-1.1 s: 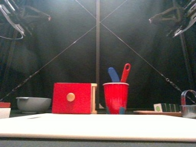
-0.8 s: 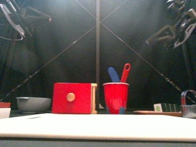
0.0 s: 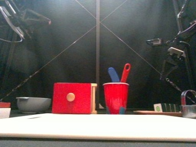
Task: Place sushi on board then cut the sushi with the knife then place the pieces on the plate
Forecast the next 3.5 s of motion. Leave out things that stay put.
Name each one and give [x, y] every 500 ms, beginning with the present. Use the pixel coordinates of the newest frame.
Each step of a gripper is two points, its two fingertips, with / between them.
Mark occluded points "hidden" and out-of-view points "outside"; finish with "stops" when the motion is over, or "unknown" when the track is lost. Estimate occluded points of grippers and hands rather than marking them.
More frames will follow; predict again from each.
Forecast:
green toy sushi roll: [167, 108] [167, 108] [167, 108] [166, 108] [165, 108] [168, 99] [173, 84] [176, 74]
left gripper: [50, 22]/[50, 23] [50, 23]/[49, 25] [50, 29]/[50, 30] [50, 31]/[49, 33] [50, 34]/[49, 35] stops
right gripper: [162, 79]/[161, 79] [168, 93]/[165, 91] [171, 104]/[160, 100] [170, 107]/[161, 104] [169, 109]/[162, 108] [170, 100]/[167, 100] [171, 83]/[175, 83] [171, 72]/[181, 72]

